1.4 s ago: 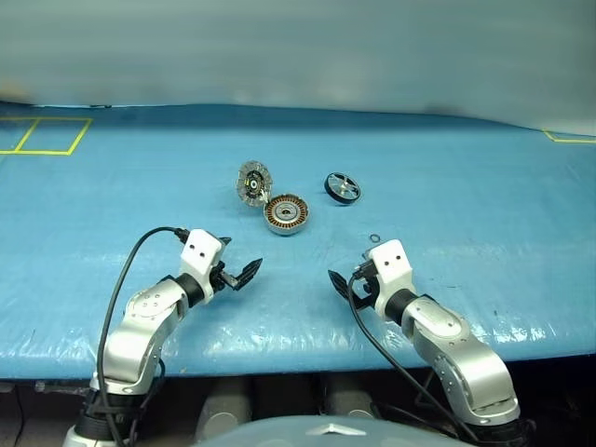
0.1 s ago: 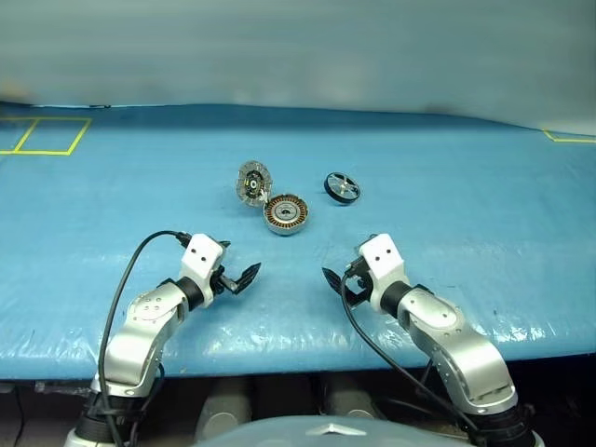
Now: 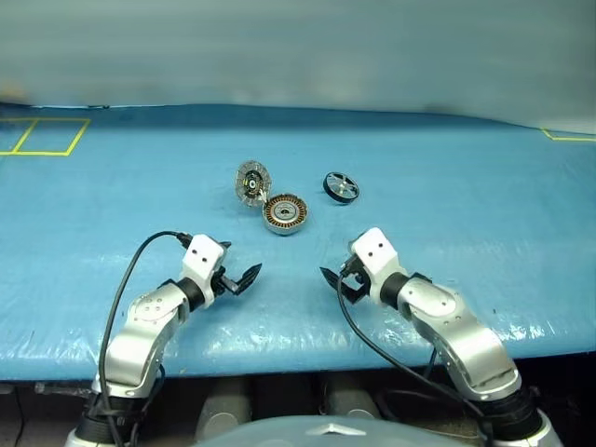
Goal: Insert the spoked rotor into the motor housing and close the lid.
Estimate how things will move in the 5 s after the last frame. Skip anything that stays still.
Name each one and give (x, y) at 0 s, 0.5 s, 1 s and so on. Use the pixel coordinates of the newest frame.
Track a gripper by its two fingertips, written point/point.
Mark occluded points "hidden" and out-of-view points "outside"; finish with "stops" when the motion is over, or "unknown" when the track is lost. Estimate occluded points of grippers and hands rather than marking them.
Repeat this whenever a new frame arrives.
motor housing with copper coils: (285, 214) (284, 214) (284, 213) (283, 212) (280, 223) (282, 238) (284, 250) (273, 253) stops
round metal motor lid: (252, 183) (252, 183) (252, 182) (251, 182) (254, 185) (266, 194) (291, 206) (279, 205) stops
left gripper: (232, 243)/(262, 264) (232, 251)/(263, 271) (232, 258)/(264, 279) (232, 264)/(264, 285) (233, 264)/(266, 284) (233, 264)/(266, 284) (232, 263)/(264, 284) (233, 264)/(265, 285) (234, 263)/(266, 285) stops
right gripper: (319, 267)/(351, 242) (309, 255)/(328, 226) (298, 243)/(306, 210) (289, 231)/(287, 197) (281, 240)/(283, 209) (277, 255)/(285, 226) (268, 265)/(292, 239) (232, 268)/(268, 244) (278, 245)/(317, 226) (339, 231)/(372, 220) (355, 234)/(374, 230)

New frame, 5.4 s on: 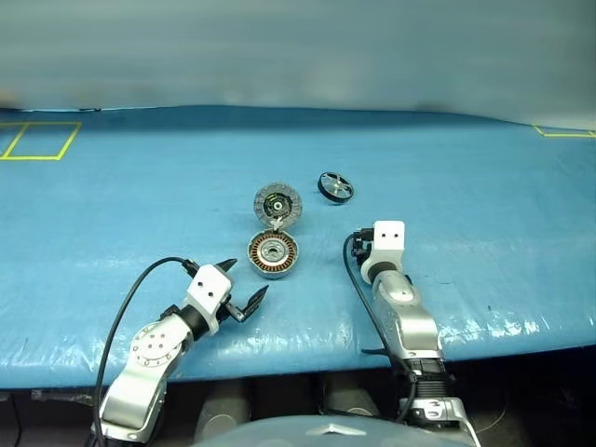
small dark washer: hidden (311, 232) (283, 242) (271, 250) stops
right gripper: (366, 237)/(372, 237) (325, 235)/(332, 231) (279, 244)/(286, 239) (268, 252)/(275, 247) (270, 253)/(276, 248) (266, 254)/(278, 244) (268, 252)/(279, 243) (273, 250)/(277, 246) (271, 250)/(276, 247) (271, 250)/(276, 247) (290, 221)/(294, 217)

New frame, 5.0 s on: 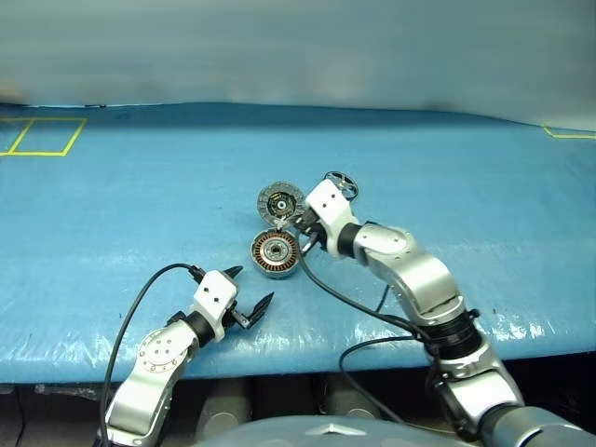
spoked rotor: (341, 187) (340, 186) (337, 185) (333, 185) (331, 185) (332, 188) (333, 193) (314, 231) (286, 248) (266, 243) (251, 242)
right gripper: (290, 221)/(294, 217) (322, 189)/(332, 187) (332, 180)/(348, 178) (327, 186)/(346, 179) (326, 189)/(340, 180) (328, 192)/(338, 184) (329, 197)/(339, 189) (316, 238)/(322, 225) (292, 257)/(297, 241) (273, 254)/(279, 235) (268, 260)/(278, 231)

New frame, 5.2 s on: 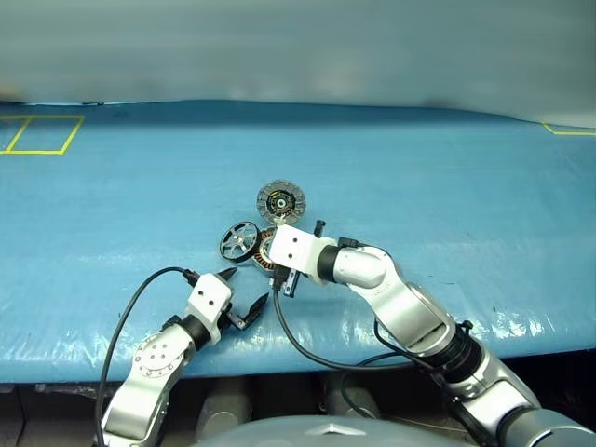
spoked rotor: (240, 242) (240, 242) (240, 242) (242, 241) (244, 239) (243, 239) (243, 239) (243, 240) (239, 238) (229, 229) (233, 223)
left gripper: (237, 267)/(269, 292) (217, 277)/(248, 301) (202, 233)/(227, 267) (213, 216)/(219, 253) (229, 211)/(223, 245) (238, 216)/(232, 247) (238, 220)/(233, 243) (242, 230)/(234, 249) (241, 230)/(237, 248) (231, 219)/(226, 236) (234, 211)/(231, 231)
right gripper: (264, 265)/(278, 229) (265, 248)/(270, 241) (273, 251)/(277, 248) (281, 256)/(284, 253) (291, 262)/(292, 258) (297, 267)/(299, 264) (300, 267)/(302, 264) (302, 268)/(304, 264) (301, 266)/(303, 262) (301, 262)/(303, 258) (305, 255)/(308, 251)

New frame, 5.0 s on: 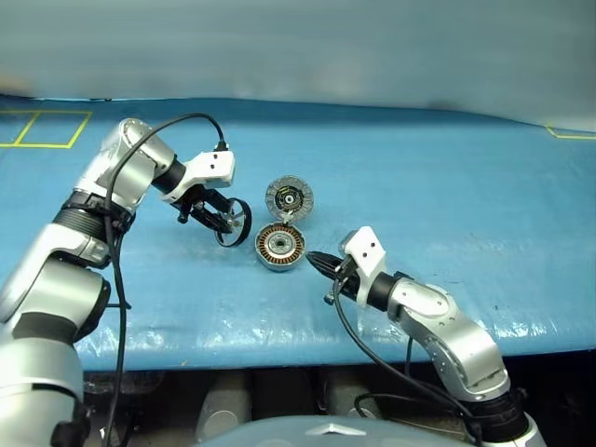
spoked rotor: (233, 223) (262, 222) (273, 228) (274, 230) (275, 232) (277, 234) (279, 238) (280, 242) (280, 242) (280, 242) (276, 245)
left gripper: (234, 211)/(231, 231) (262, 212)/(259, 231) (272, 217)/(268, 235) (274, 219)/(268, 238) (275, 221)/(268, 239) (279, 219)/(270, 241) (281, 217)/(271, 243) (283, 215)/(272, 246) (268, 236)/(267, 240) (267, 255)/(268, 259) (260, 264)/(263, 266)
right gripper: (305, 255)/(308, 251) (307, 271)/(310, 268) (309, 272)/(311, 269) (310, 272)/(313, 269) (311, 270)/(314, 268) (312, 270)/(315, 266) (312, 270)/(315, 266) (312, 269)/(315, 265) (316, 248)/(319, 245) (319, 208)/(323, 205) (311, 173)/(316, 170)

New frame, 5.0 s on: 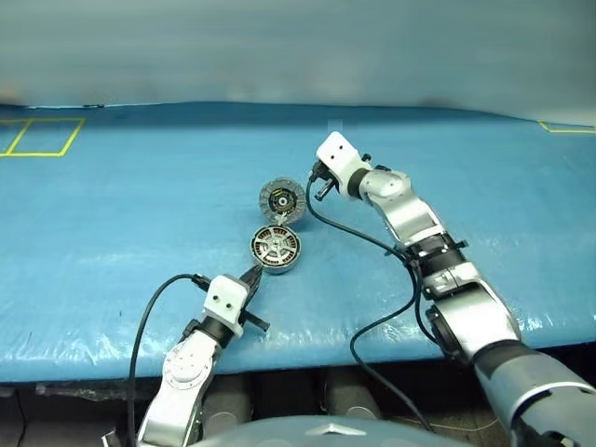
round metal motor lid: (282, 201) (277, 209) (271, 218) (271, 230) (271, 242) stops
right gripper: (311, 173)/(316, 170) (285, 188)/(288, 184) (257, 211)/(259, 208) (259, 227)/(269, 218) (261, 244)/(280, 228) (257, 250)/(284, 232) (258, 250)/(282, 230) (258, 251)/(282, 230) (259, 254)/(281, 230) (257, 255)/(277, 229) (259, 255)/(276, 228)

